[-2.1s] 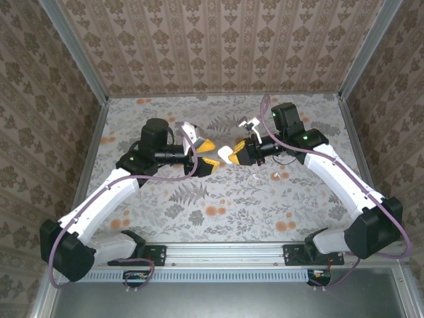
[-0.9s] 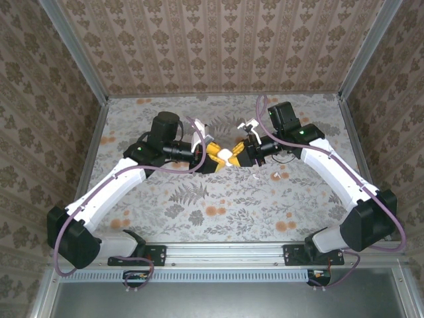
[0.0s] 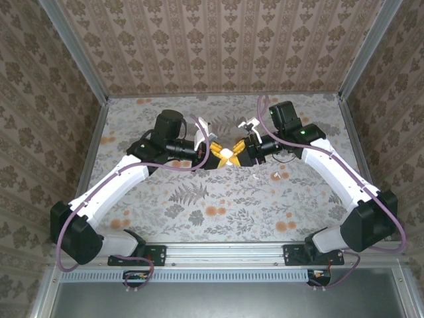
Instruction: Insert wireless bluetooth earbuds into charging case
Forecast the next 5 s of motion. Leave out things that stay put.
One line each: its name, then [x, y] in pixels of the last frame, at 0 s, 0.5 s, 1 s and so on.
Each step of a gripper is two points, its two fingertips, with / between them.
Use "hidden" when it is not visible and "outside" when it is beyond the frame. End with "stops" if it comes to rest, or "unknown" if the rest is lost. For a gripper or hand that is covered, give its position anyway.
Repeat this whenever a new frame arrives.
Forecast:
white charging case: [227, 156] [226, 145] [228, 137] [230, 133] [230, 132] [230, 133] [230, 133] [229, 132] stops
robot's left gripper: [226, 155]/[227, 160] [223, 143]/[225, 148] [225, 133]/[227, 137] [227, 131]/[230, 135] [229, 131]/[231, 135] [229, 133]/[231, 137] [227, 132]/[230, 136] [226, 131]/[228, 135] [226, 134]/[228, 138] stops
robot's right gripper: [231, 160]/[230, 155] [241, 143]/[246, 134] [243, 134]/[249, 129] [238, 134]/[243, 130] [236, 132]/[241, 128] [236, 128]/[241, 125] [235, 139]/[240, 132] [234, 132]/[239, 128] [235, 120]/[242, 117] [281, 137]/[290, 140] [276, 165]/[285, 169]

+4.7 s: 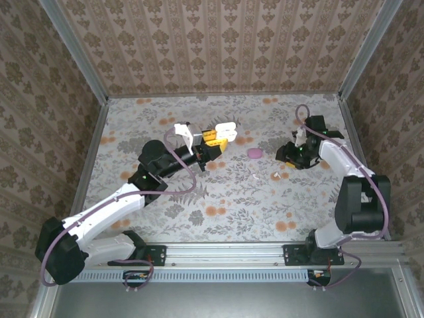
robot's right gripper: [278, 160]/[287, 164] [274, 164]/[283, 168] [273, 167]/[282, 171] [272, 174]/[281, 177] [269, 175]/[278, 179] [271, 172]/[281, 173] [270, 172]/[280, 173] [271, 174]/[279, 174] [272, 175]/[279, 176] [273, 175]/[279, 175] [272, 168]/[277, 169]

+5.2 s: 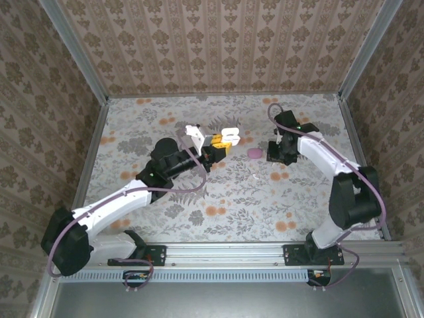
robot's right gripper: [272, 160]/[277, 160] [267, 137]/[273, 137] [259, 131]/[265, 131] [248, 130]/[253, 129] [245, 131]/[250, 129] [243, 132]/[249, 130] [242, 132]/[247, 131] [240, 135]/[245, 133] [238, 136]/[245, 134] [236, 137]/[244, 134] [241, 135]/[249, 133]

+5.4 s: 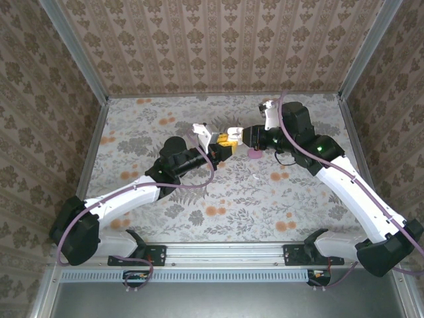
white charging case: [235, 136] [236, 136] [229, 135] [222, 134] stops
white earbud: [239, 139] [239, 139] [234, 137] [227, 136] stops
robot's left gripper: [234, 138]/[236, 141] [234, 138]/[237, 141] [226, 138]/[229, 141] [219, 137]/[221, 141] stops
robot's right gripper: [243, 134]/[247, 133] [240, 134]/[247, 133] [268, 129]/[276, 131] [256, 168]/[265, 170] [251, 174]/[261, 175] [250, 177]/[259, 178] [248, 179]/[257, 179] [251, 172]/[261, 172] [251, 176]/[259, 175] stops

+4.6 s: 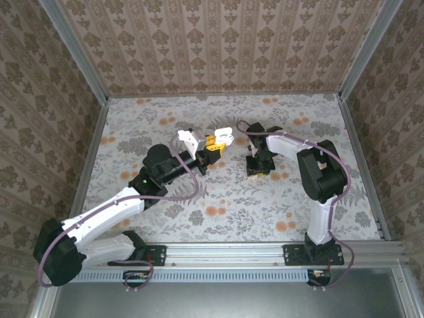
white charging case: [224, 136] [224, 136] [225, 138] [228, 139] [231, 138] [234, 137] stops
robot's left gripper: [221, 139]/[224, 143] [221, 139]/[224, 143] [222, 140]/[225, 143] [225, 142]/[228, 145] [230, 140]/[233, 142] [233, 138]/[236, 141] stops
robot's right gripper: [252, 176]/[259, 176] [253, 176]/[258, 176] [253, 169]/[258, 168] [254, 145]/[259, 145] [255, 131]/[261, 131] [239, 126]/[244, 126] [234, 128]/[240, 128] [231, 130]/[237, 129] stops

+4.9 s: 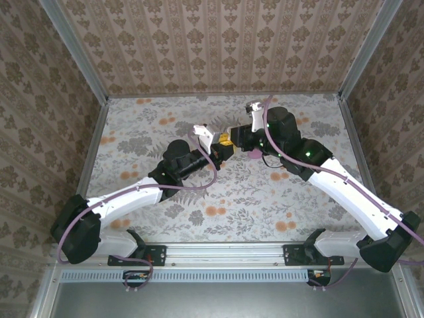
white charging case: [235, 136] [234, 134] [234, 132] [233, 131] [233, 130] [233, 131] [236, 135] [236, 135] [236, 134] [239, 138] [243, 140]
white earbud: hidden hidden hidden hidden hidden hidden [233, 136] hidden hidden [236, 139] [240, 142]
robot's left gripper: [233, 137]/[236, 139] [232, 133]/[235, 136] [232, 133]/[235, 135] [232, 132]/[235, 135] [231, 132]/[234, 135] [232, 133]/[235, 136] [234, 136]/[237, 140] [235, 136]/[237, 140] [234, 136]/[237, 140] [237, 140]/[240, 144] [240, 143]/[242, 147]
robot's right gripper: [232, 131]/[237, 129] [230, 131]/[236, 129] [230, 131]/[237, 129] [229, 129]/[238, 127] [230, 130]/[234, 129] [229, 131]/[234, 130] [236, 127]/[241, 126] [234, 130]/[237, 129] [231, 132]/[234, 131] [254, 118]/[263, 119] [244, 125]/[251, 129]

